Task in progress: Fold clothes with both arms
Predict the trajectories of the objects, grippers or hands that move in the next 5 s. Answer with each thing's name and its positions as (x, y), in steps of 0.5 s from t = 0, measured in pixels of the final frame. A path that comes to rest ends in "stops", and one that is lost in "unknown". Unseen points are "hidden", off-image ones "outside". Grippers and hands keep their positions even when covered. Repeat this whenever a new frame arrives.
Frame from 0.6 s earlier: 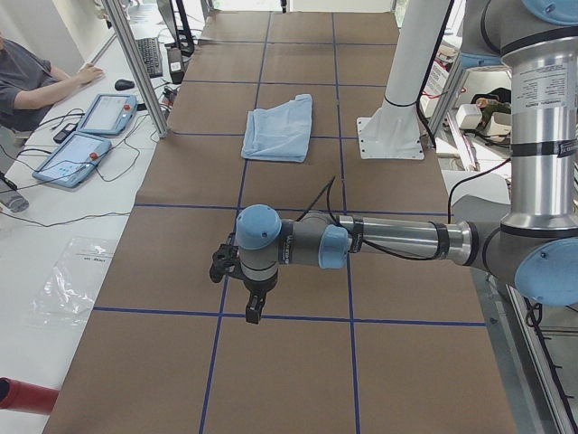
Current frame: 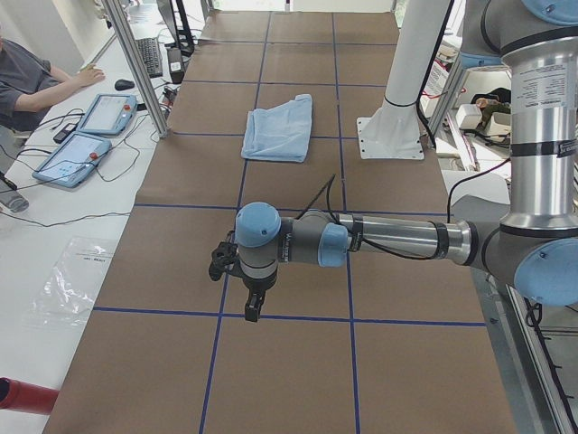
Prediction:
green-handled reacher stick: (107, 43) (107, 43) (107, 43) (107, 43) (107, 43) (107, 43) (107, 43) (107, 42) (106, 40) (104, 38) (99, 34)

